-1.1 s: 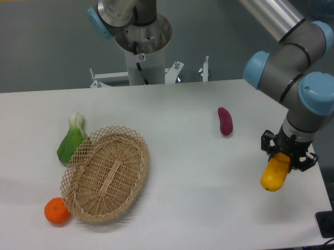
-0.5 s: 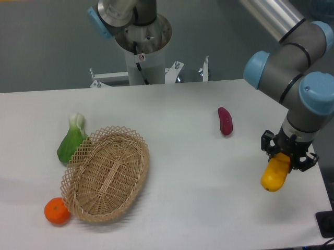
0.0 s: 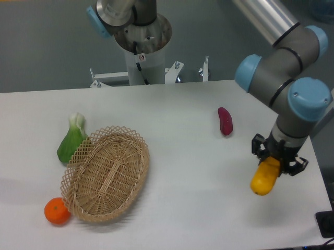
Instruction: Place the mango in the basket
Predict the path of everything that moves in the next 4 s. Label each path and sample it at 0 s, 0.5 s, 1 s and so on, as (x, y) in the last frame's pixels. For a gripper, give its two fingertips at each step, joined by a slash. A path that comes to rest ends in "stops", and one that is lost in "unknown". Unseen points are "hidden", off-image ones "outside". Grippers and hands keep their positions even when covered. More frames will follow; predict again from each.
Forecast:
yellow mango: (266, 176) (219, 173) (174, 175) (138, 173) (118, 170) stops
gripper: (277, 171)/(266, 165) (231, 171)/(222, 163) (183, 174)/(175, 166) (153, 170)/(145, 160) (127, 169)/(119, 157) (124, 176)/(111, 152) (168, 177)/(150, 155) (227, 173)/(206, 152) (275, 175)/(248, 155)

